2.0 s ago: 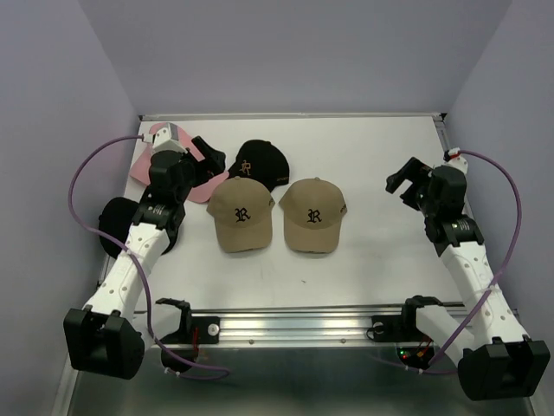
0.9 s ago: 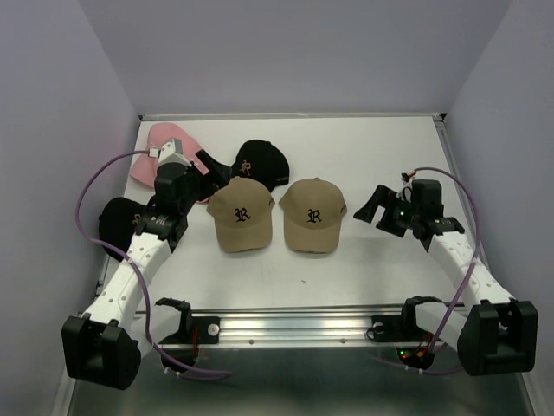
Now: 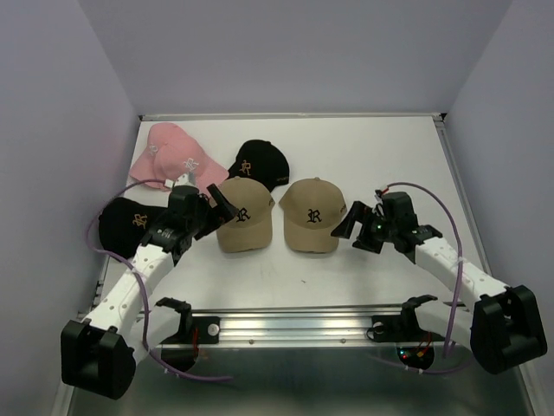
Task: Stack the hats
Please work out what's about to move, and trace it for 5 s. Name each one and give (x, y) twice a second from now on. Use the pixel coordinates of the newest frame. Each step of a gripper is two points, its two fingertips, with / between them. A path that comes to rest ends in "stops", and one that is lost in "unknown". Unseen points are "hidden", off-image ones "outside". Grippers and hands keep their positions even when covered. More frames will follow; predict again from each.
tan cap: (241, 214) (241, 214) (241, 214) (241, 214) (246, 211) (251, 205) (262, 190) (291, 179) (323, 181) (328, 194) (328, 204)
tan cap: (313, 215) (313, 215) (313, 215) (313, 215) (315, 217) (320, 219) (321, 219) (325, 218) stops
robot's left gripper: (215, 224)/(237, 211) (236, 254)/(250, 237) (238, 258)/(246, 236) (237, 254)/(240, 232) (234, 241)/(234, 237) (230, 224)/(230, 224) (241, 210)/(241, 210) (268, 199)/(268, 199) (297, 195)/(297, 195) (304, 201)/(304, 201) (308, 216)/(308, 216)
robot's right gripper: (331, 234)/(350, 244) (334, 229)/(354, 239) (336, 222)/(357, 230) (337, 220)/(358, 226) (337, 221)/(359, 227) (339, 218)/(362, 224) (345, 213)/(369, 219) (352, 208)/(376, 214) (360, 202)/(385, 210) (364, 201)/(390, 209) (363, 204)/(389, 211)

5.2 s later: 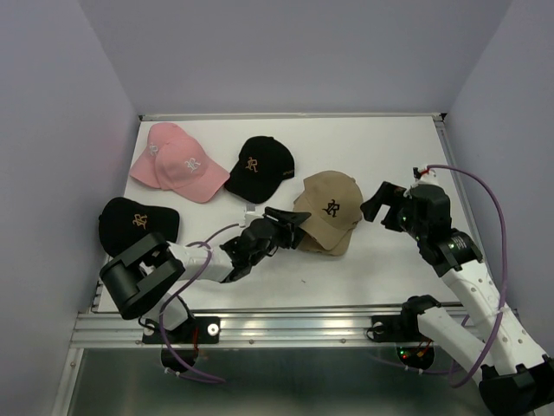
tan cap: (328, 209) (326, 211) (325, 213) (323, 217) (323, 219) stops
black cap: (261, 169) (261, 169) (261, 169) (261, 169) (261, 169) (261, 169) (261, 169) (263, 168) (269, 167) (269, 149) (280, 145)
robot's left gripper: (308, 227)/(309, 212) (288, 239)/(295, 215) (259, 237)/(270, 212) (239, 233)/(253, 209) (220, 216)/(236, 193) (221, 210)/(239, 189) (227, 202)/(246, 185) (233, 191)/(246, 178) (243, 177)/(244, 175) (245, 167)/(245, 167) (256, 159)/(256, 158)
robot's right gripper: (363, 204)/(390, 212) (364, 206)/(391, 213) (348, 190)/(376, 194) (332, 195)/(361, 194) (330, 199)/(359, 192) (330, 200)/(359, 190) (328, 182)/(358, 177) (328, 185)/(358, 179) (330, 183)/(361, 177) (334, 184)/(365, 179) (339, 184)/(370, 181)

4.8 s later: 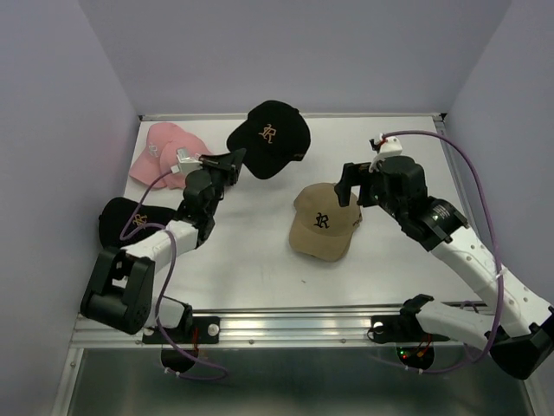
black cap: (269, 139) (295, 160) (320, 184) (326, 199) (329, 202) (328, 210) (327, 211) (325, 213) (323, 218) (321, 223) (319, 226)
robot's left gripper: (243, 150)/(243, 150) (275, 177)/(275, 176) (299, 190)/(299, 189) (300, 204)/(300, 204) (306, 213)/(307, 207) (302, 238)/(311, 212) (284, 239)/(298, 214) (264, 232)/(278, 208) (250, 231)/(263, 205) (234, 238)/(245, 211) (227, 241)/(237, 214)
robot's right gripper: (336, 185)/(367, 180) (349, 180)/(380, 179) (351, 185)/(383, 184) (350, 187)/(382, 184) (347, 193)/(379, 190) (346, 195)/(377, 192) (332, 194)/(362, 191) (327, 179)/(353, 178) (330, 187)/(353, 186) (316, 186)/(343, 178) (294, 219)/(313, 205)

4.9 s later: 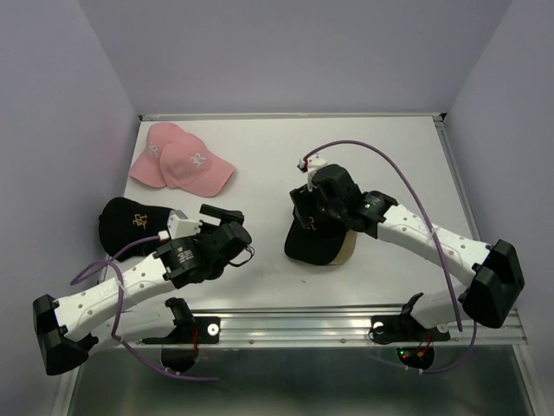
tan cap: (330, 225) (334, 219) (339, 215) stops
black cap: (319, 227) (325, 221) (331, 216) stops
pink cap: (195, 165) (195, 165) (195, 165) (195, 165) (195, 165) (194, 164) (211, 163) (267, 154) (331, 159) (334, 188) (333, 196)
robot's left gripper: (227, 240)/(238, 213) (223, 242)/(233, 215) (213, 246)/(222, 218) (203, 248)/(215, 220) (201, 248)/(214, 221) (197, 248)/(207, 221) (201, 243)/(211, 216) (212, 227)/(226, 202) (224, 211)/(242, 189) (226, 213)/(246, 192) (225, 214)/(245, 193)
robot's right gripper: (296, 214)/(316, 201) (304, 229)/(321, 217) (290, 228)/(315, 212) (237, 189)/(260, 190) (221, 175)/(235, 186) (222, 171)/(224, 173) (232, 165)/(233, 165) (298, 167)/(298, 167) (347, 189)/(347, 189) (346, 217)/(346, 217) (342, 223)/(350, 233)

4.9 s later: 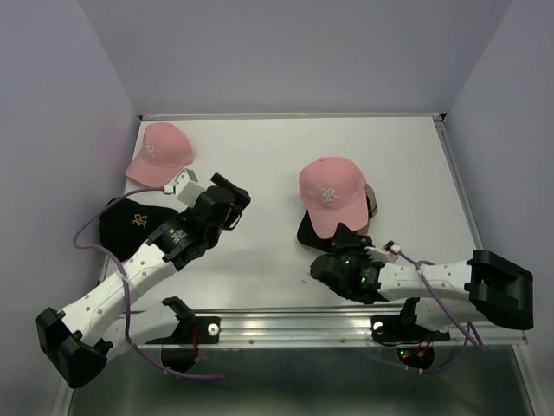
pink cap: (333, 196) (334, 197) (334, 197) (334, 197) (334, 197) (334, 209) (333, 221) stops
robot's left gripper: (225, 214)/(245, 192) (225, 215)/(246, 194) (228, 212)/(249, 191) (254, 190)/(276, 174) (272, 186)/(295, 174) (283, 181)/(306, 171) (281, 179)/(305, 169) (244, 163)/(269, 148) (185, 199)/(205, 177) (178, 242)/(190, 216) (184, 251)/(190, 224)
robot's right gripper: (343, 223)/(344, 225) (347, 222)/(364, 240) (360, 217)/(378, 238) (367, 184)/(386, 200) (350, 152)/(371, 159) (344, 181)/(358, 185) (348, 186)/(367, 194) (343, 172)/(367, 178) (326, 195)/(347, 195) (326, 189)/(354, 190) (322, 195)/(349, 193)

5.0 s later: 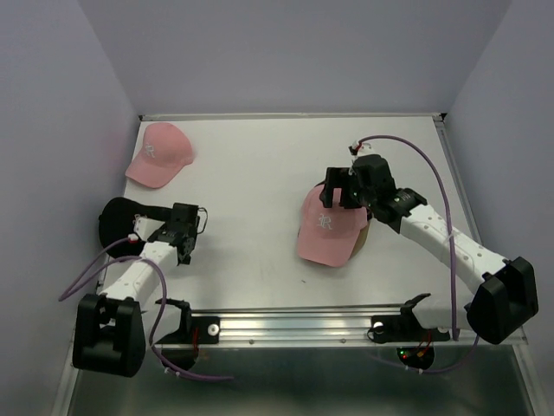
black cap: (136, 229) (136, 229) (135, 224) (139, 210) (139, 207) (139, 207) (139, 207) (138, 207) (163, 184) (222, 166) (290, 178)
robot's left gripper: (184, 251)/(190, 223) (183, 244)/(178, 218) (180, 237)/(176, 217) (173, 236)/(173, 236) (174, 217)/(173, 215) (174, 239)/(171, 213) (164, 235)/(160, 209) (164, 218)/(162, 213) (163, 198)/(163, 197) (245, 190)/(245, 190) (278, 205)/(278, 205)
robot's right gripper: (321, 195)/(349, 194) (319, 197)/(346, 195) (318, 197)/(345, 195) (318, 197)/(344, 194) (318, 196)/(345, 193) (318, 196)/(345, 193) (318, 197)/(344, 195) (320, 195)/(347, 193) (322, 193)/(349, 190) (348, 172)/(377, 180) (357, 170)/(385, 180)

